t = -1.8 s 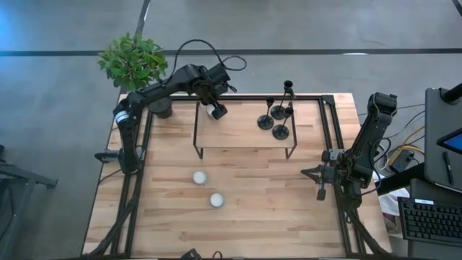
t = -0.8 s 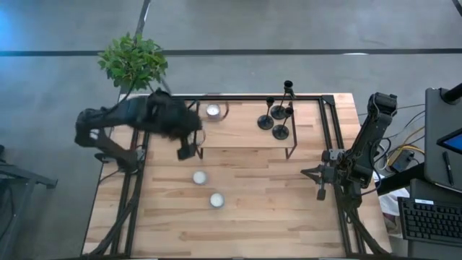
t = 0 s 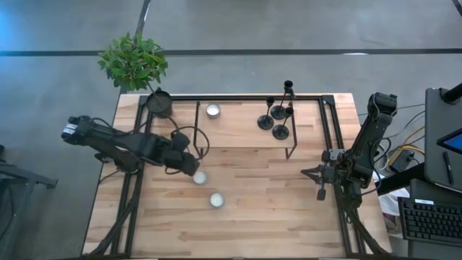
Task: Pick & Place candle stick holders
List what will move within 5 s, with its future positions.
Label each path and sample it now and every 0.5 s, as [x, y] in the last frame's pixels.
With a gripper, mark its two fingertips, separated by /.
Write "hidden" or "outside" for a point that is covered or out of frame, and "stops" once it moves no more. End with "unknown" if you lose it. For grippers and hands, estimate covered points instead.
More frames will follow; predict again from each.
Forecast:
robot's left gripper: [182, 151]/[197, 161] [184, 164]/[194, 179] [193, 167]/[200, 183] [193, 169]/[200, 184] [196, 172]/[202, 188] [197, 172]/[205, 186] [201, 170]/[209, 185] [203, 172]/[210, 187] stops

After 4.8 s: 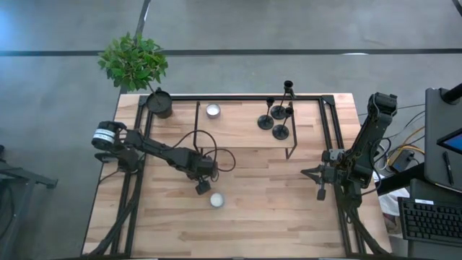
white tealight candle: hidden hidden hidden hidden hidden hidden [196, 176] [197, 178] [202, 168] [210, 146] [210, 132]
robot's left gripper: [204, 172]/[211, 187] [206, 174]/[211, 185] [206, 174]/[211, 185] [205, 173]/[211, 184] [210, 168]/[215, 180] [202, 166]/[208, 178] [199, 171]/[205, 183] [203, 175]/[210, 187] [209, 165]/[215, 178] [213, 143]/[217, 156] [214, 128]/[217, 141]

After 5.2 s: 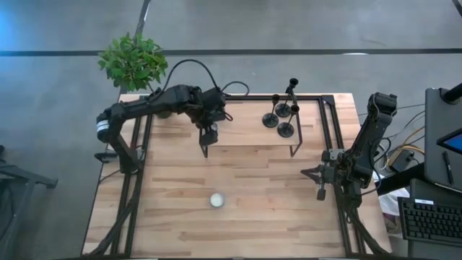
robot's left gripper: [215, 123]/[217, 137] [218, 119]/[220, 132] [218, 117]/[221, 130] [216, 113]/[219, 126] [215, 116]/[219, 128] [215, 115]/[219, 128] [215, 116]/[220, 128] [215, 113]/[221, 129] [212, 114]/[219, 129] [210, 109]/[217, 125] [209, 122]/[208, 140]

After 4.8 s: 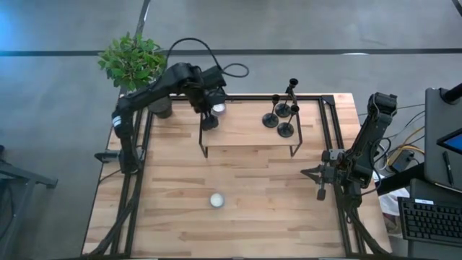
robot's left gripper: [210, 110]/[215, 127] [202, 147]/[198, 167] [216, 167]/[218, 185] [217, 178]/[227, 190] [217, 187]/[226, 202] [220, 196]/[224, 216] [220, 194]/[223, 213] [220, 193]/[223, 212] [221, 195]/[225, 214] stops

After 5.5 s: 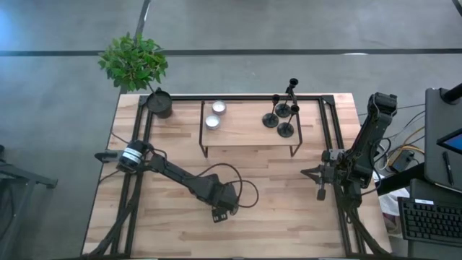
robot's left gripper: [223, 197]/[226, 212] [223, 196]/[226, 210] [227, 182]/[230, 197] [232, 157]/[237, 172] [227, 145]/[231, 160] [227, 132]/[228, 147] [229, 126]/[230, 140] stops

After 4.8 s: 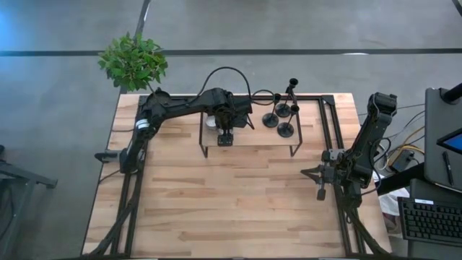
robot's left gripper: [230, 123]/[230, 138] [230, 123]/[231, 139] [231, 123]/[231, 141] [230, 122]/[230, 140] [230, 117]/[230, 136] [235, 118]/[233, 135] [245, 128]/[244, 132] [208, 117]/[206, 123] [185, 134]/[184, 139] [185, 152]/[184, 157] [177, 157]/[176, 162]

